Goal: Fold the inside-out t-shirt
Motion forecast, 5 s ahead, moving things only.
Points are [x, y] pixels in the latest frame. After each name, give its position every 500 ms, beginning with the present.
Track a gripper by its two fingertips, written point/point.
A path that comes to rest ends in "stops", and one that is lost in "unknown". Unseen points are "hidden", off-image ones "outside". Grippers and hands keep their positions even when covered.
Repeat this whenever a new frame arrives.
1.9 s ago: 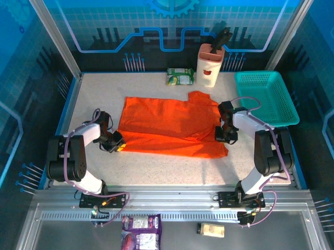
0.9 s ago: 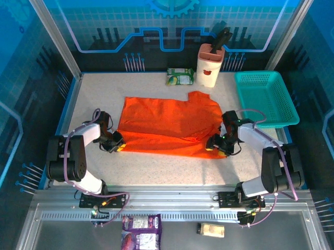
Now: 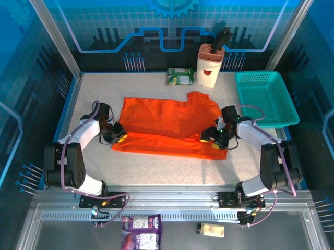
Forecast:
orange t-shirt: [173, 128] [173, 132] [172, 133] [172, 133] [172, 133] [172, 133] [171, 133] [170, 135] [168, 138] stops
robot's left gripper: [124, 138]/[126, 136] [123, 151]/[124, 149] [124, 145]/[126, 143] [126, 145]/[128, 143] [129, 142]/[132, 139] [136, 139]/[138, 138] [132, 135]/[134, 133] [122, 139]/[124, 138] [119, 148]/[121, 146] [116, 119]/[119, 117] [114, 112]/[118, 111]
robot's right gripper: [202, 140]/[211, 146] [206, 149]/[216, 155] [191, 141]/[201, 147] [183, 140]/[193, 147] [180, 122]/[188, 127] [177, 135]/[185, 139] [181, 133]/[189, 138] [202, 141]/[210, 147] [202, 145]/[210, 151] [202, 126]/[209, 131] [203, 124]/[210, 129]

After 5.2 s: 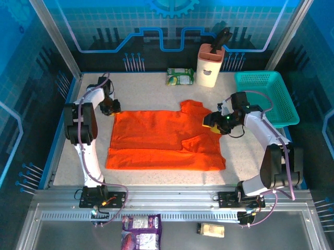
orange t-shirt: [168, 140] [168, 140] [168, 140] [168, 140] [168, 138] [169, 134] [171, 132] [170, 131] [169, 137] [169, 141] [169, 142]
robot's left gripper: [114, 114]/[118, 113] [116, 114]/[116, 114] [117, 114]/[117, 114] [117, 114]/[117, 114] [117, 114]/[117, 114] [116, 109]/[116, 109] [117, 109]/[117, 109] [113, 108]/[113, 108] [113, 123]/[113, 123] [114, 136]/[114, 135] [110, 135]/[114, 132]
robot's right gripper: [203, 125]/[211, 130] [205, 120]/[214, 123] [202, 103]/[207, 103] [199, 105]/[203, 105] [203, 101]/[203, 101] [203, 89]/[204, 89] [207, 94]/[207, 94] [213, 96]/[214, 96] [219, 119]/[219, 119] [219, 135]/[220, 135] [216, 134]/[222, 134]

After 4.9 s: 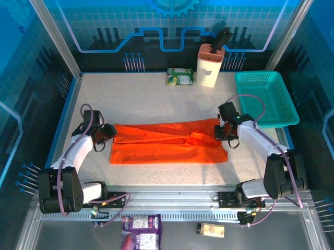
robot's left gripper: [110, 135]/[114, 132] [112, 137]/[116, 134] [117, 135]/[117, 135] [113, 138]/[113, 138] [111, 144]/[113, 143] [110, 141]/[114, 138] [113, 147]/[116, 143] [114, 140]/[114, 140] [113, 137]/[113, 137] [114, 143]/[114, 143] [109, 137]/[112, 134]
robot's right gripper: [218, 136]/[224, 136] [195, 129]/[201, 128] [193, 132]/[199, 131] [193, 133]/[199, 131] [192, 134]/[198, 132] [186, 138]/[192, 137] [188, 144]/[197, 139] [193, 142]/[194, 142] [193, 148]/[193, 147] [192, 151]/[192, 150] [184, 147]/[191, 145]

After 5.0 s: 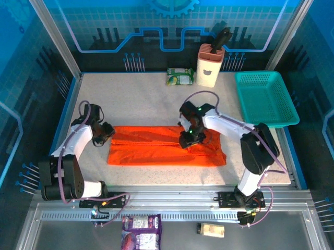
robot's left gripper: [109, 137]/[112, 134] [121, 136]/[123, 135] [120, 137]/[122, 136] [120, 137]/[122, 136] [120, 137]/[121, 135] [136, 127]/[139, 125] [176, 143]/[181, 141] [186, 149]/[189, 148] [188, 148]/[188, 148] [188, 147]/[188, 147] [187, 140]/[187, 140]
robot's right gripper: [184, 147]/[191, 145] [194, 126]/[201, 128] [213, 120]/[218, 122] [216, 132]/[216, 132] [218, 133]/[219, 133] [219, 135]/[223, 137] [213, 153]/[218, 156] [212, 154]/[218, 158] [211, 153]/[215, 156] [213, 152]/[213, 152] [208, 156]/[208, 156]

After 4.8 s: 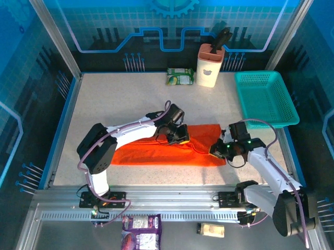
robot's left gripper: [188, 141]/[188, 141] [185, 146]/[186, 146] [180, 146]/[183, 144] [144, 138]/[146, 137] [132, 145]/[134, 143] [131, 136]/[134, 133] [131, 134]/[134, 131] [129, 135]/[131, 133] stops
robot's right gripper: [210, 152]/[210, 152] [208, 162]/[209, 162] [208, 152]/[214, 155] [197, 142]/[203, 145] [206, 141]/[212, 145] [187, 137]/[193, 139] [178, 149]/[184, 152] [188, 139]/[194, 142] [201, 139]/[207, 142] [215, 141]/[223, 142] [215, 147]/[222, 148]

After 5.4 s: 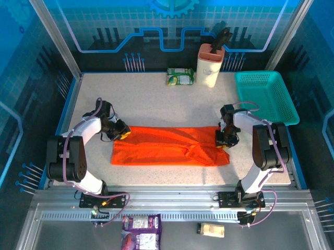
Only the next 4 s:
orange t-shirt: [170, 146] [171, 146] [183, 143] [179, 143] [168, 144] [162, 145] stops
robot's left gripper: [127, 135]/[129, 133] [125, 135]/[128, 133] [127, 138]/[127, 137] [133, 145]/[133, 145] [133, 145]/[133, 145] [133, 145]/[133, 145] [133, 145]/[133, 145] [129, 145]/[130, 144] [131, 139]/[133, 138]
robot's right gripper: [218, 147]/[222, 147] [220, 146]/[221, 146] [235, 133]/[236, 133] [201, 132]/[201, 132] [162, 136]/[162, 136] [147, 140]/[147, 140] [141, 142]/[141, 142] [134, 137]/[139, 136] [155, 129]/[160, 129]

